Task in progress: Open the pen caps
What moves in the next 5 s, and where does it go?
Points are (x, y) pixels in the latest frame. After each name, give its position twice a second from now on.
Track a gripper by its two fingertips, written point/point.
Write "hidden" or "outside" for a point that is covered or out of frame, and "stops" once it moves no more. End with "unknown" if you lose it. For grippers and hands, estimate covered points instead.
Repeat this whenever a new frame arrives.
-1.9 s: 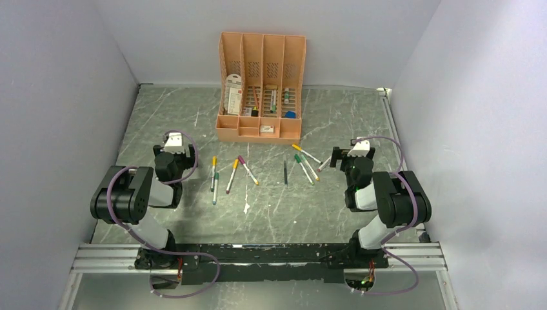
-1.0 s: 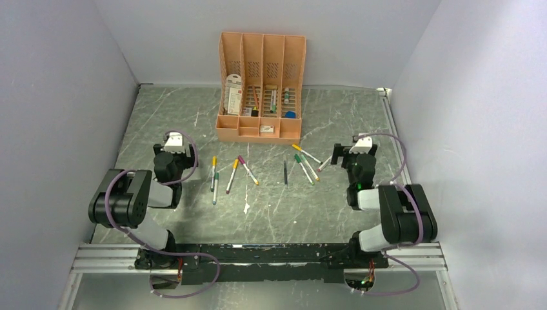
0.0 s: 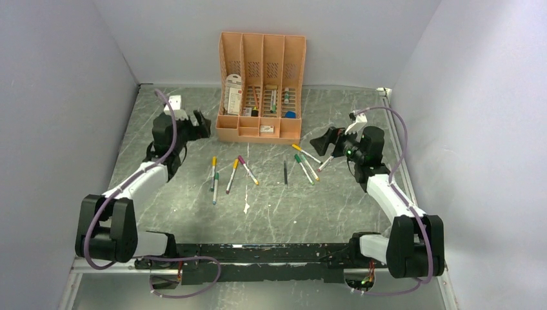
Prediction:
robot's left gripper: (189, 122)/(210, 121) (204, 116)/(221, 115) (209, 132)/(223, 131) (207, 141)/(223, 134) (201, 145)/(218, 137) (198, 145)/(216, 137) (201, 151)/(218, 143) (211, 151)/(225, 143) (224, 152)/(233, 146) (233, 162)/(243, 155) (238, 159)/(246, 153)
robot's right gripper: (311, 140)/(330, 139) (304, 146)/(318, 151) (277, 152)/(297, 149) (258, 160)/(277, 153) (255, 172)/(265, 167) (247, 176)/(255, 171) (247, 174)/(249, 172) (257, 173)/(259, 172) (251, 178)/(253, 177) stops

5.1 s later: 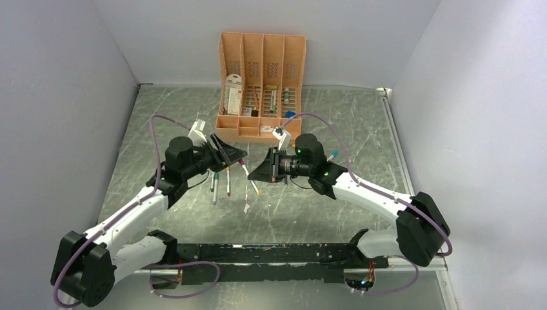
white marker with yellow end: (250, 178) (252, 179) (255, 178) (257, 184) (259, 185) (262, 183) (270, 204) (284, 196) (289, 199) (296, 194) (302, 190)
magenta marker cap: (241, 161) (244, 162) (248, 161) (251, 167) (254, 169) (259, 166) (234, 124) (225, 155) (228, 180) (214, 181) (200, 180)
robot's left gripper: (239, 157)/(246, 152) (249, 156)/(251, 155) (253, 156)/(255, 155) (255, 162)/(257, 161) (258, 164)/(260, 162) (263, 159)/(265, 158) (238, 114)/(240, 112) (224, 152)/(227, 151) (243, 184)/(245, 184) (226, 191)/(229, 190) (201, 172)/(204, 171)
robot's right gripper: (249, 176)/(250, 176) (251, 176)/(252, 176) (253, 176)/(255, 176) (252, 174)/(257, 174) (254, 177)/(255, 177) (260, 176)/(261, 176) (265, 201)/(266, 201) (288, 188)/(289, 188) (285, 195)/(286, 195) (292, 199)/(293, 199) (304, 183)/(305, 183)

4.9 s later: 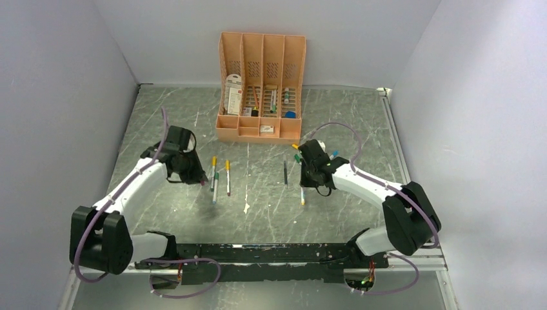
white marker with yellow end: (302, 189) (304, 193) (302, 206) (296, 187) (294, 164) (285, 162) (274, 160) stops
magenta marker cap: (203, 182) (185, 164) (184, 174) (189, 174) (193, 145) (199, 153) (207, 154) (210, 155) (210, 155) hidden hidden
robot's left gripper: (204, 181)/(207, 179) (186, 163)/(189, 162) (184, 174)/(187, 172) (191, 175)/(194, 174) (194, 146)/(197, 145) (198, 155)/(200, 154) (209, 155)/(211, 155) (208, 156)/(214, 155) (204, 156)/(213, 154) (203, 143)/(225, 140) (212, 170)/(233, 167)
robot's right gripper: (303, 183)/(304, 183) (304, 186)/(305, 186) (301, 199)/(302, 199) (295, 183)/(297, 183) (294, 158)/(295, 158) (286, 154)/(287, 154) (272, 155)/(273, 155) (269, 154)/(272, 155) (264, 153)/(278, 153) (279, 151)/(300, 149) (287, 168)/(299, 167)

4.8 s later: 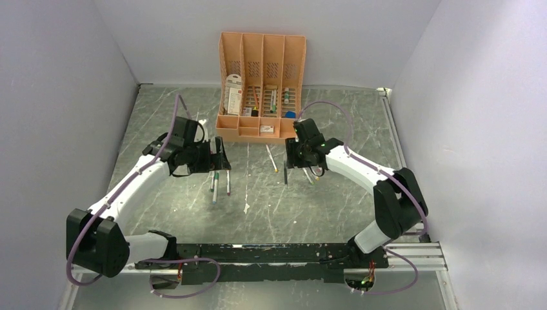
thin dark pen: (285, 173) (285, 173) (285, 173) (285, 173) (276, 176) (268, 179) (263, 180) (261, 180) (263, 182) (264, 185) (268, 184)
clear pen cap: (285, 162) hidden hidden hidden hidden (262, 165) (258, 165) (257, 165) (260, 167) (262, 169) (268, 169)
robot's left gripper: (210, 170)/(230, 167) (214, 169)/(234, 166) (215, 168)/(235, 165) (227, 164)/(244, 159) (242, 163)/(254, 158) (258, 158)/(264, 158) (263, 159)/(270, 159) (265, 157)/(267, 157) (267, 159)/(268, 158) (272, 165)/(273, 165) (274, 162)/(275, 162)
robot's right gripper: (288, 164)/(301, 163) (285, 172)/(296, 171) (283, 174)/(292, 173) (286, 174)/(288, 174) (284, 167)/(285, 167) (266, 179)/(267, 179) (259, 179)/(260, 178) stops

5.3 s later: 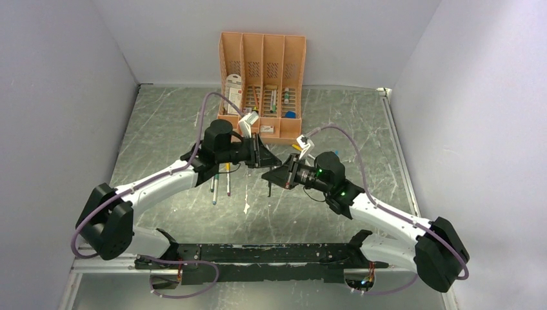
thin dark pen: (270, 182) (273, 204) (281, 163) (280, 161) stops
clear pen cap: (271, 167) (264, 114) (246, 148) (243, 154) (240, 159) (236, 161) (228, 158) (206, 159) stops
robot's left gripper: (279, 160)/(280, 160) (265, 111)/(266, 110) (246, 143)/(247, 143) (239, 159)/(241, 159) (239, 159)/(240, 159) (239, 161)/(240, 160) (228, 153)/(230, 153) (207, 157)/(209, 157) (204, 156)/(206, 156) stops
robot's right gripper: (263, 177)/(264, 177) (266, 200)/(267, 200) (278, 157)/(280, 157) (278, 155)/(280, 154) (276, 157)/(280, 155) (276, 157)/(282, 155) (275, 140)/(286, 137) (279, 156)/(290, 153) (277, 158)/(289, 155) stops

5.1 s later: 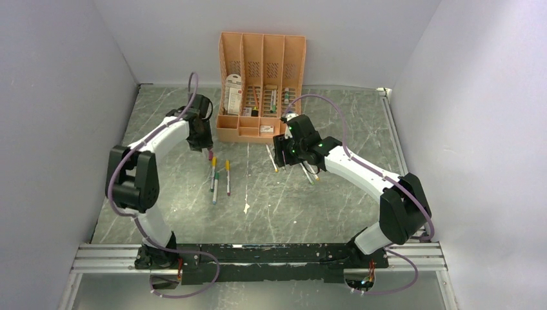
white marker with yellow cap: (228, 177) (228, 177) (228, 177) (228, 177) (228, 178) (236, 170) (252, 159) (264, 160) (269, 160) stops
robot's left gripper: (202, 150)/(209, 149) (215, 153)/(225, 152) (224, 168)/(232, 167) (225, 167)/(233, 167) (229, 168)/(232, 168) (234, 165)/(235, 165) (254, 147)/(255, 147) (264, 146)/(264, 146) (268, 147)/(268, 147) (264, 149)/(271, 148) (267, 147)/(273, 146)
robot's right gripper: (275, 161)/(289, 157) (276, 165)/(289, 162) (278, 167)/(292, 163) (279, 168)/(293, 165) (279, 170)/(293, 167) (279, 171)/(293, 168) (268, 171)/(280, 168) (260, 165)/(269, 161) (262, 162)/(263, 162) stops

